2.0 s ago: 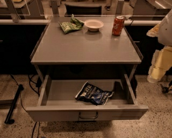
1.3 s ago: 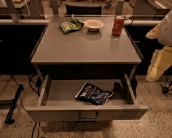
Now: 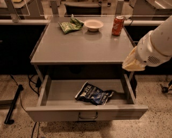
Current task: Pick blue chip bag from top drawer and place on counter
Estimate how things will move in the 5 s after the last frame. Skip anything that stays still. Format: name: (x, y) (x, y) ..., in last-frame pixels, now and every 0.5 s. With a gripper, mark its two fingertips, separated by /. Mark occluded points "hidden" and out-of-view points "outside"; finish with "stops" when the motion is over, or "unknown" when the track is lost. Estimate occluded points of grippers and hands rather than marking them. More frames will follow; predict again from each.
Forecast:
blue chip bag: (94, 94) (94, 94) (94, 94) (94, 94) (94, 94) (94, 94) (94, 94) (94, 95) (94, 95) (94, 98) (94, 101)
gray drawer with metal handle: (87, 96) (87, 96) (87, 96) (87, 96) (87, 96) (87, 96) (87, 96) (87, 96) (87, 96) (87, 100) (88, 103)
robot gripper: (124, 68)/(123, 64) (117, 72)/(117, 68) (113, 77)/(113, 73) (112, 83)/(112, 80) (107, 88)/(108, 84) (101, 92)/(102, 88) (95, 95)/(96, 91) (94, 98)/(97, 89) (92, 105)/(99, 81) (92, 106)/(98, 83) (91, 107)/(98, 84)

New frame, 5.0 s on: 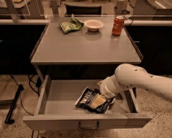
blue chip bag: (94, 101) (94, 101) (94, 101) (94, 101) (95, 101) (96, 96) (98, 82) (98, 78) (97, 64) (94, 48) (89, 38)
robot gripper: (91, 107)/(98, 84) (94, 111)/(100, 89) (96, 112)/(101, 94) (97, 109)/(99, 98) (99, 106)/(99, 100) (101, 99)/(101, 96) (105, 85)/(104, 82) (105, 81)/(104, 76) (105, 66)/(104, 61) (100, 50)/(100, 45) (95, 40)/(95, 35)

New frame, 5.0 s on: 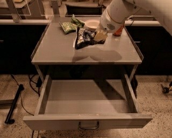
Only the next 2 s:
blue chip bag: (89, 38) (87, 39) (88, 44) (88, 48) (88, 48)
robot gripper: (95, 40)/(95, 35) (92, 42)/(92, 37) (93, 47)/(93, 42) (94, 51)/(94, 45) (93, 51)/(94, 46)

